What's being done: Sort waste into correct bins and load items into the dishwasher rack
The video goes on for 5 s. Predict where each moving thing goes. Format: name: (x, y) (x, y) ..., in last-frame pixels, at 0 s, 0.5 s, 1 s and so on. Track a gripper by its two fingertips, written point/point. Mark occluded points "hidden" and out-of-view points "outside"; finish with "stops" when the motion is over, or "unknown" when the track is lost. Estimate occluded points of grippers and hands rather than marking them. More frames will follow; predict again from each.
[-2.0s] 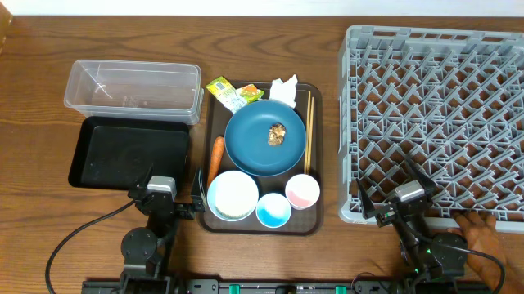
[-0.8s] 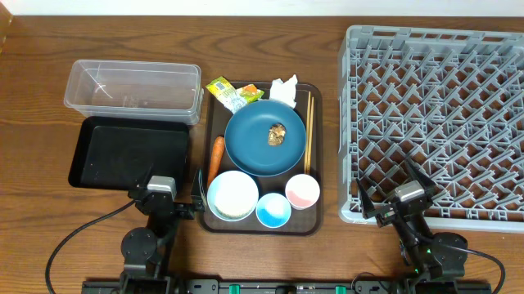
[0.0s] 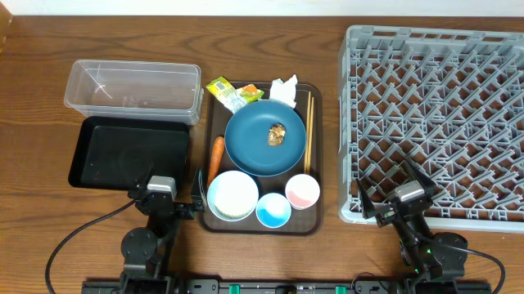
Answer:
robot's left gripper: (156, 164)/(199, 169) (156, 164)/(199, 169) (156, 164)/(199, 169) (156, 164)/(199, 169) (156, 164)/(199, 169) (156, 164)/(199, 169) (156, 164)/(199, 169) (170, 162)/(211, 173) (164, 155)/(207, 165) (166, 134)/(210, 132) (206, 162)/(247, 168)
robot's right gripper: (358, 179)/(400, 161) (358, 179)/(400, 161) (358, 179)/(400, 161) (358, 179)/(400, 161) (358, 179)/(400, 161) (358, 179)/(400, 161) (358, 179)/(400, 161) (358, 178)/(400, 161) (367, 174)/(411, 158) (366, 133)/(408, 129) (361, 128)/(401, 126)

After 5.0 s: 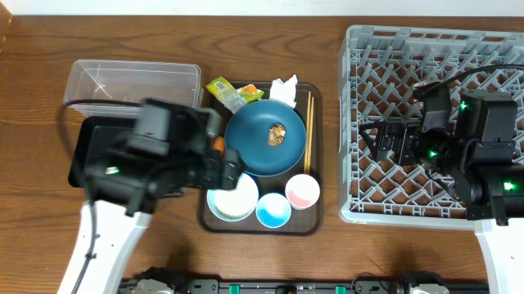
light blue cup: (273, 210) (273, 210) (273, 210) (273, 210) (275, 207) (270, 196) (266, 174) (263, 149) (262, 144) (265, 148) (377, 137)
robot's left gripper: (206, 162)/(247, 168) (253, 195)/(277, 206) (258, 200)/(269, 205) (262, 198)/(270, 202) (265, 205)/(265, 206) (261, 194)/(262, 195) (237, 143)/(237, 143) (254, 140)/(254, 141) (254, 141)/(254, 141) (253, 138)/(254, 143) (244, 130)/(246, 136)
robot's right gripper: (361, 128)/(401, 126) (364, 125)/(405, 125) (364, 125)/(405, 125) (364, 125)/(405, 125) (364, 124)/(405, 125) (364, 124)/(405, 124) (344, 129)/(369, 116) (309, 170)/(312, 136) (267, 168)/(271, 136) (265, 167)/(268, 146) (367, 141)/(385, 136)

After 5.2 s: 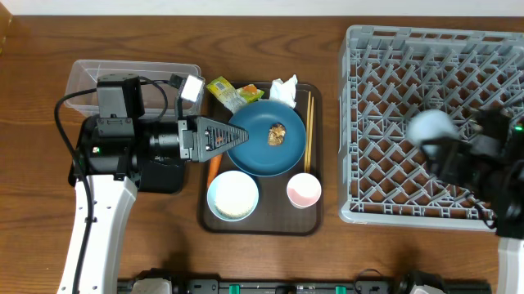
light blue cup: (432, 131) (486, 188) (465, 198) (466, 197) (468, 197) (468, 197) (468, 197) (468, 197) hidden hidden (468, 197)
pink cup: (304, 190) (304, 190) (304, 190) (304, 190) (304, 190) (301, 190) (299, 184) (286, 152) (275, 135) (294, 135) (317, 132)
robot's left gripper: (244, 130)/(246, 136) (244, 130)/(246, 136) (244, 130)/(246, 136) (246, 131)/(261, 135) (269, 163)/(299, 177) (279, 179)/(293, 185) (290, 180)/(291, 181) (258, 132)/(259, 133) (265, 132)/(265, 132) (265, 134)/(265, 135) (265, 130)/(265, 139)
robot's right gripper: (428, 146)/(451, 155) (476, 181)/(500, 201) (459, 186)/(490, 211) (449, 151)/(482, 179) (440, 129)/(472, 151) (439, 130)/(470, 152) (439, 130)/(470, 152) (410, 129)/(436, 136) (313, 154)/(321, 122) (269, 165)/(273, 135) (278, 161)/(285, 140)

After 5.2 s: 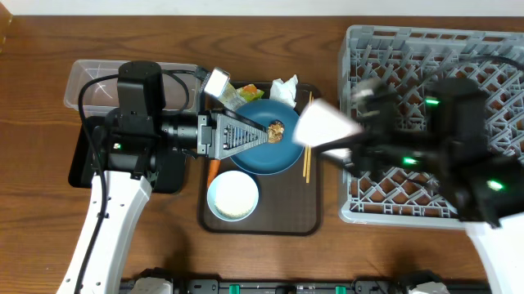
pink cup: (327, 131) (488, 133) hidden (509, 199) stops
robot's left gripper: (265, 128)/(265, 138) (265, 128)/(265, 138) (265, 128)/(265, 138) (265, 128)/(265, 138) (264, 127)/(265, 136) (249, 145)/(274, 143) (213, 148)/(246, 149) (225, 131)/(248, 134) (231, 141)/(245, 143) (230, 141)/(238, 141) (237, 142)/(243, 142)
robot's right gripper: (319, 147)/(334, 131) (474, 146)/(500, 161) outside (501, 191)/(522, 220) (491, 150)/(515, 182) (423, 127)/(456, 142) (408, 127)/(441, 138) (407, 131)/(439, 143) stops

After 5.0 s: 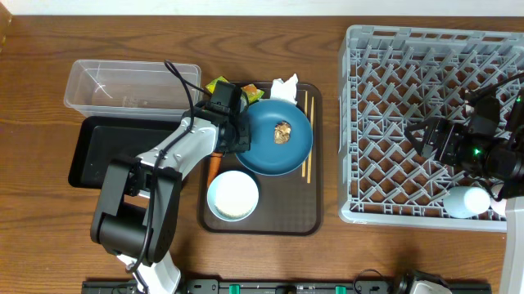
dark blue plate: (273, 137) (269, 144) (218, 147) (131, 154) (122, 143) (114, 132) (163, 129) (251, 131) (291, 135) (385, 103) hidden
brown food scrap: (282, 132) (279, 139) (239, 144) (156, 159) hidden hidden hidden hidden hidden hidden hidden
robot's left gripper: (237, 142)/(243, 142) (232, 142)/(233, 142) (170, 154)/(171, 153) (92, 167)/(93, 167) (87, 150)/(88, 150) (95, 125)/(95, 125) (113, 122)/(114, 121) (214, 112)/(215, 112) (246, 117)/(247, 118) (226, 111)/(272, 124) (224, 114)/(270, 127)
robot's right gripper: (407, 131)/(439, 143) (407, 131)/(439, 142) (408, 130)/(440, 141) (408, 130)/(440, 141) (408, 129)/(440, 140) (407, 130)/(440, 141) (405, 130)/(436, 140) (342, 129)/(363, 117) (318, 125)/(323, 122) (399, 105)/(403, 105) outside

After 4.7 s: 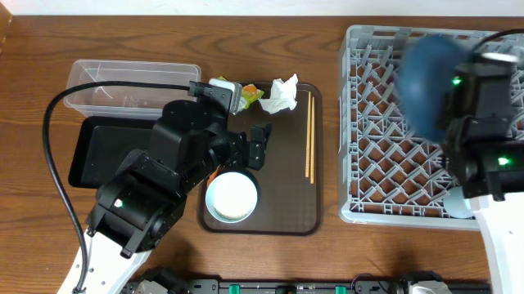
dark blue plate: (431, 87) hidden (521, 82) (514, 83) (508, 81) stops
robot's left gripper: (225, 111)/(271, 124) (224, 115)/(270, 128) (223, 117)/(269, 131) (223, 118)/(269, 131) (223, 118)/(269, 131) (222, 121)/(267, 134) (213, 171)/(251, 179) (242, 199)/(265, 208) (247, 197)/(265, 204) (254, 214)/(258, 216) (255, 215)/(256, 216)
robot's right gripper: (485, 98)/(491, 99) outside outside (495, 91)/outside (478, 80)/outside (442, 84)/(500, 86) (373, 111)/(415, 118) (370, 111)/(411, 121) stops

